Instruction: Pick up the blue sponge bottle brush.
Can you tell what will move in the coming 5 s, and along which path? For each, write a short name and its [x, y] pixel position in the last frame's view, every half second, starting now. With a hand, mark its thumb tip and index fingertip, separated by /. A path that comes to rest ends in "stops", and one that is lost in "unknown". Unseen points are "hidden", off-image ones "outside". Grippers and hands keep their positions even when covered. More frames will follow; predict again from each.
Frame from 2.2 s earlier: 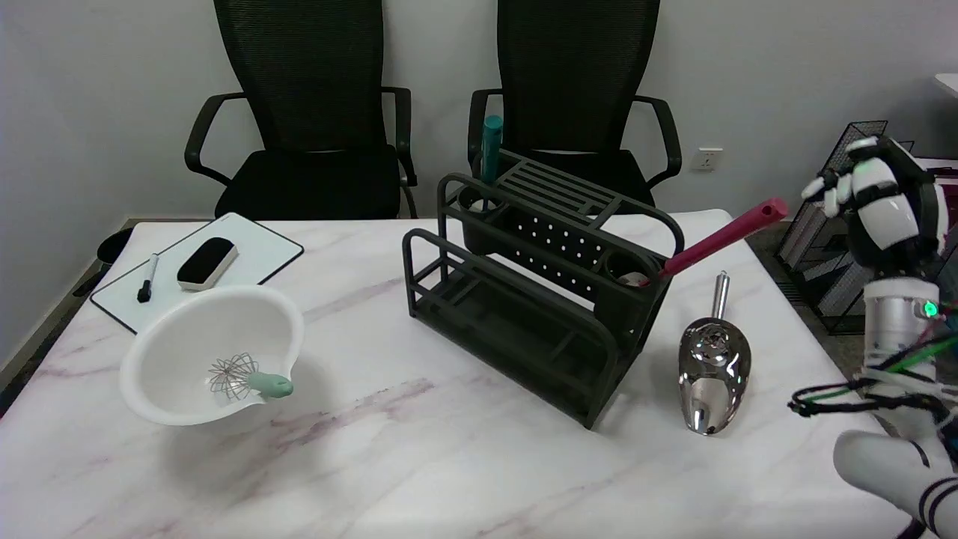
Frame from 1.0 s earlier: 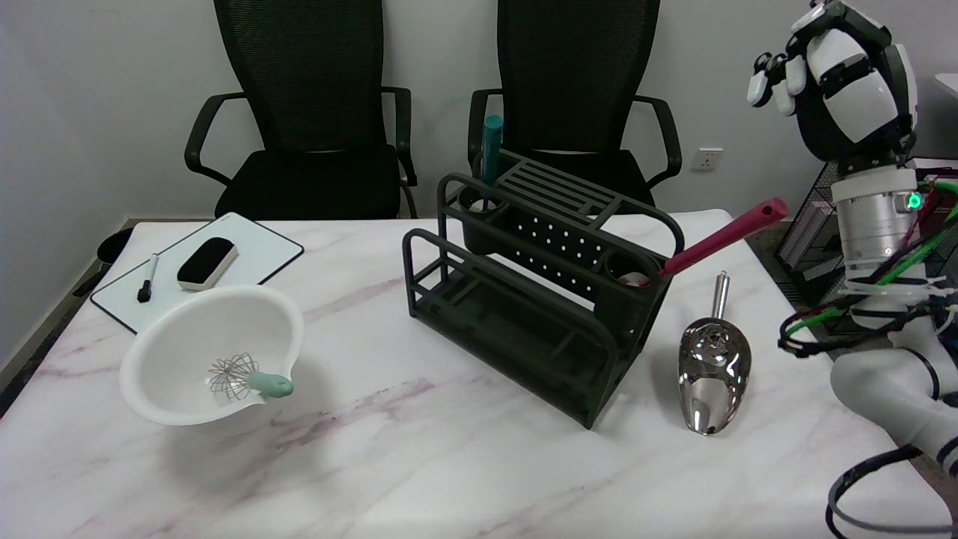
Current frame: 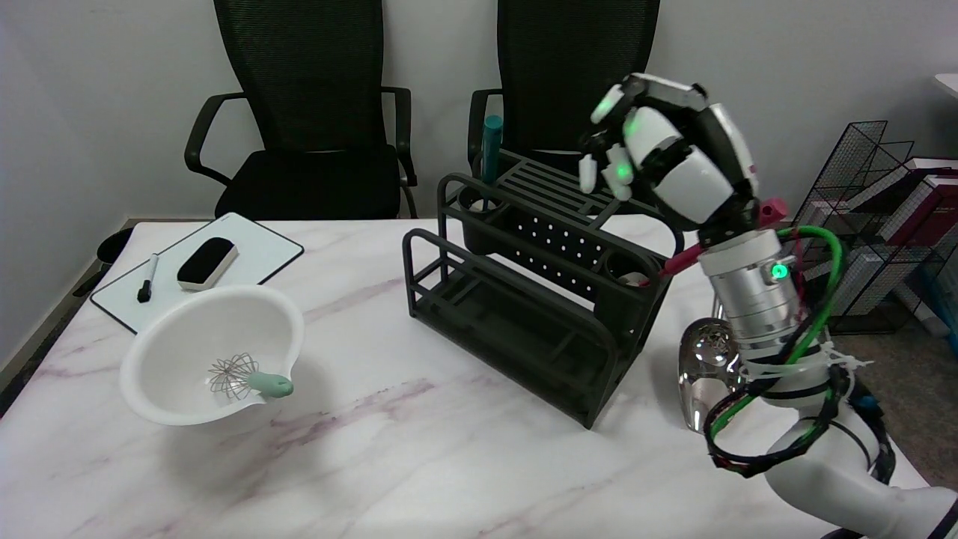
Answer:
white and black robot hand: [623, 195]/[587, 189] [554, 198]/[522, 189] [513, 144]/[502, 126] [529, 123]/[517, 86] [523, 116]/[521, 54] [484, 128]/[508, 35] [465, 139]/[489, 50] [461, 145]/[476, 69] [460, 144]/[460, 88] [456, 146]/[446, 109] [454, 142]/[445, 111]

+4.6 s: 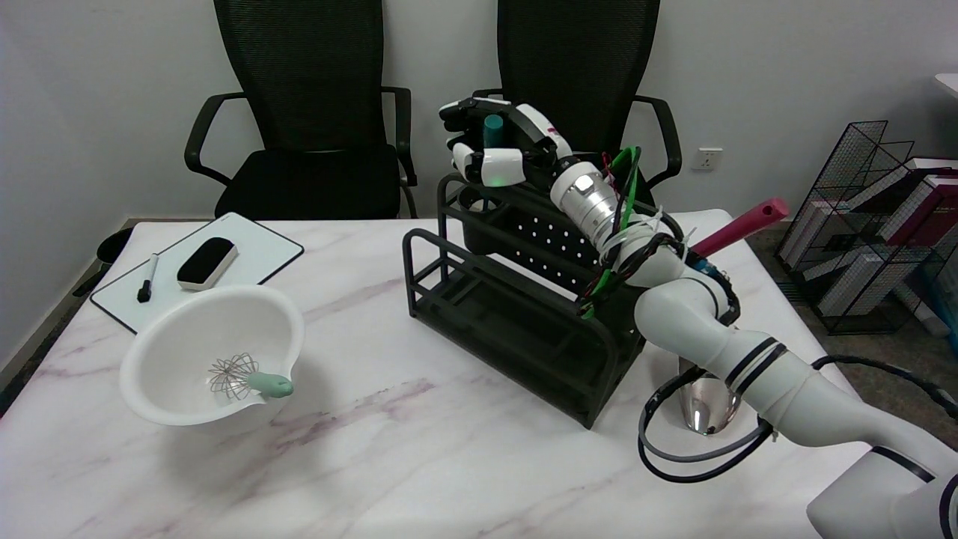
blue sponge bottle brush: [485, 181] [485, 181] [485, 182] [490, 189] [489, 189] [484, 184] [481, 178] [478, 172] [477, 167] [479, 165] [482, 159]
white and black robot hand: [455, 147]/[443, 114] [454, 140]/[446, 110] [452, 139]/[446, 119] [456, 133]/[453, 121] [451, 129]/[449, 118] [434, 121]/[431, 112] [427, 111]/[432, 107] [420, 101]/[433, 102] [416, 91]/[436, 98] [421, 79]/[445, 103] [427, 66]/[451, 99]

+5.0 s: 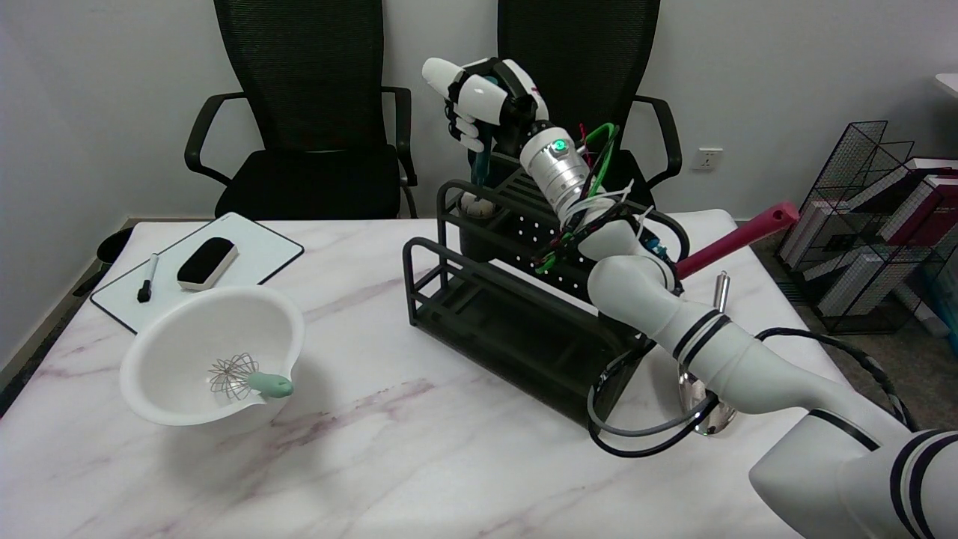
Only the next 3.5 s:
blue sponge bottle brush: [482, 159] [484, 145] [494, 121] [497, 100] [500, 79] [460, 99] [443, 196] [465, 266]
white and black robot hand: [427, 66]/[451, 99] [428, 48]/[454, 82] [446, 16]/[472, 60] [457, 8]/[484, 30] [467, 0]/[497, 0] [440, 0]/[472, 22] [435, 57]/[459, 111] [465, 142]/[482, 196]

